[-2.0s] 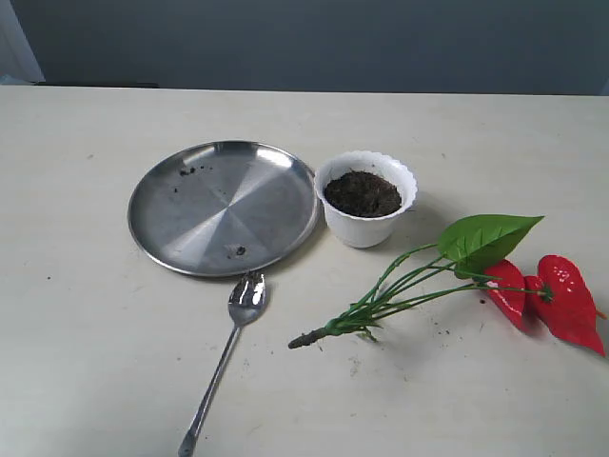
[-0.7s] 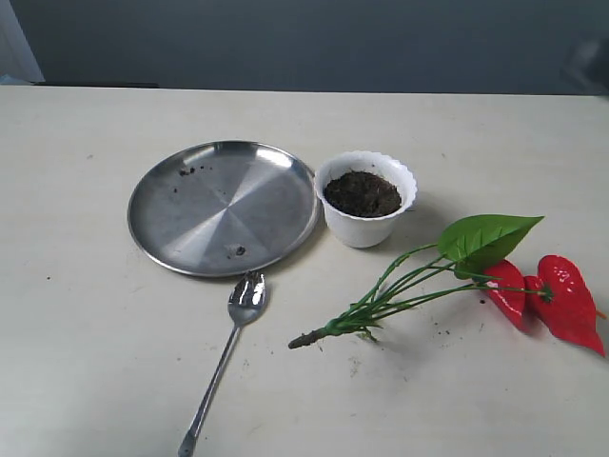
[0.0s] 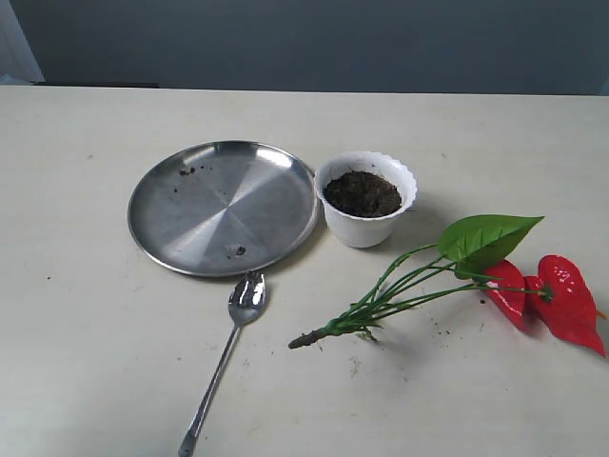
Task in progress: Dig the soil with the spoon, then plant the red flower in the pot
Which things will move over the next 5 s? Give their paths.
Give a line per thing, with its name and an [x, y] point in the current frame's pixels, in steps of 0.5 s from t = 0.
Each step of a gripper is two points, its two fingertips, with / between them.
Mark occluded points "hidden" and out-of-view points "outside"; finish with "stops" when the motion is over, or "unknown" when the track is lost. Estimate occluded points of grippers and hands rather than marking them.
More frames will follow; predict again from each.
long metal spoon: [225, 358] [225, 358] [225, 358] [225, 358] [225, 358] [228, 361] [227, 347] [205, 265] [184, 184] [198, 80] [307, 55]
red flower with green stems and leaf: [459, 286] [459, 286] [459, 286] [459, 286] [459, 288] [467, 301] [473, 315] [472, 328] [470, 342] [468, 352] [468, 352]
robot's right gripper: outside [291, 186]/[291, 186] [233, 361]/[230, 358] [220, 373]/[180, 344] [243, 359]/[202, 338] [240, 361]/[200, 341] [234, 359]/[231, 358] [226, 357]/[223, 354] [180, 309]/[178, 305] [188, 71]/[191, 69] [320, 37]/[323, 36]

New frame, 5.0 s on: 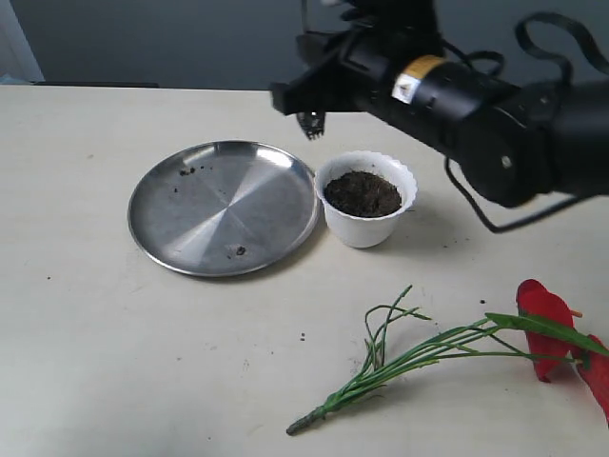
long metal spoon: [307, 55] [380, 69] [377, 115] [376, 116] [372, 105] [366, 138] [366, 94] [362, 128] [354, 126] [343, 107] [304, 95]
robot's right gripper: [320, 37]/[323, 36] [379, 68]/[383, 68] [371, 130]/[374, 130] [371, 113]/[374, 113] [368, 117]/[371, 116] [362, 148]/[365, 147] [361, 101]/[365, 100] [357, 150]/[360, 149] [362, 102]/[365, 101] [358, 145]/[361, 144] [313, 89]/[316, 88]

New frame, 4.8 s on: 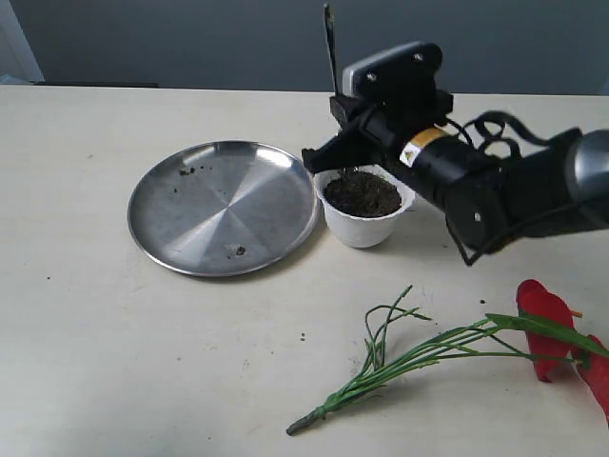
long metal spoon: [337, 95] [254, 95] [231, 186] [226, 212] stops
robot's right gripper: [334, 99]/[337, 97] [256, 87]/[259, 85] [222, 193]/[224, 191] [219, 211]/[228, 202] [183, 131]/[211, 120] [300, 210]/[301, 210] [453, 275]/[453, 275] [487, 202]/[487, 202] [487, 45]/[487, 45] outside [589, 214]/[589, 214]

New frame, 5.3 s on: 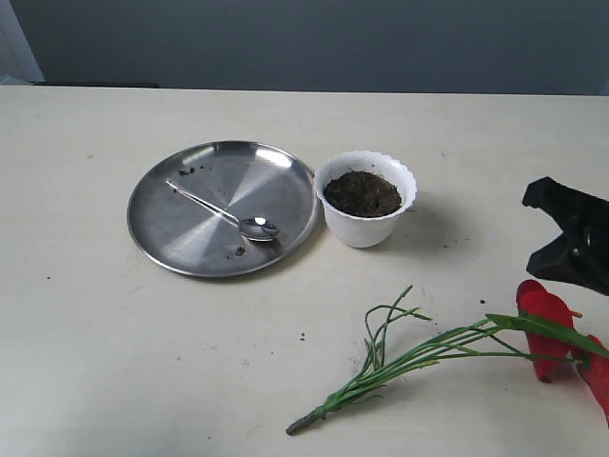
red flower with green stems and leaf: [468, 352] [468, 352] [468, 352] [468, 352] [468, 352] [468, 352] [468, 352] [468, 352] [468, 352] [466, 352] [473, 338]
robot's right gripper: [536, 261]/[536, 261] [585, 213]/[585, 213] [574, 393]/[574, 393] [579, 378]/[579, 378] [589, 327]/[589, 327] [542, 288]/[542, 288] [480, 271]/[480, 271] [492, 250]/[496, 246] [462, 359]/[458, 313] [452, 372]/[439, 331] [440, 347]/[440, 345]

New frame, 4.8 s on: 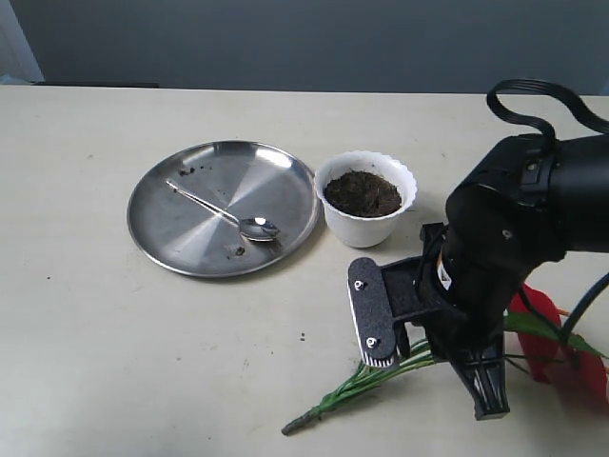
red flower with green stems and leaf: [462, 352] [489, 317] [488, 178] [471, 44] [439, 15] [482, 9] [452, 46] [476, 90] [466, 88] [456, 85] [455, 88]
robot's right gripper: [442, 358]/[434, 333] [478, 320]/[477, 318] [559, 175]/[558, 173] [491, 8]/[490, 6] outside outside outside [433, 57]/[433, 56] [451, 28]/[450, 27] [424, 38]/[424, 38] [414, 60]/[413, 60]

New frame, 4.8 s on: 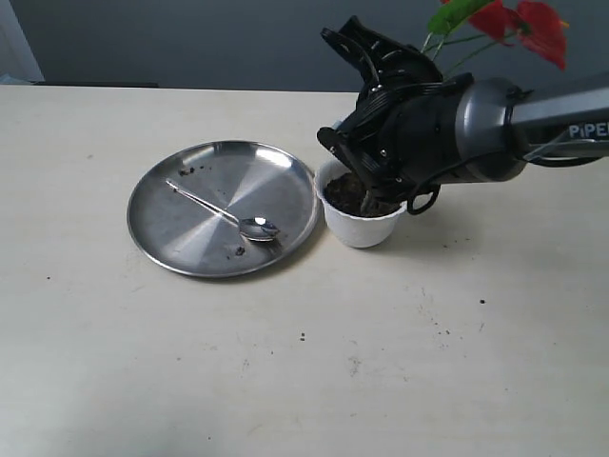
red flower with green stems and leaf: [455, 89] [454, 87] [454, 84] [453, 84] [452, 93] [440, 91] [417, 88] [391, 86] [395, 86] [339, 72] [379, 73]
robot's right gripper: [412, 61]/[412, 60] [420, 59]/[419, 58] [424, 60]/[423, 59] [414, 56]/[414, 55] [414, 71]/[413, 70] [391, 72]/[390, 71] [396, 86]/[396, 85] [399, 115]/[398, 115] [414, 161]/[413, 160] [405, 212]/[405, 211] [438, 223]/[438, 223]

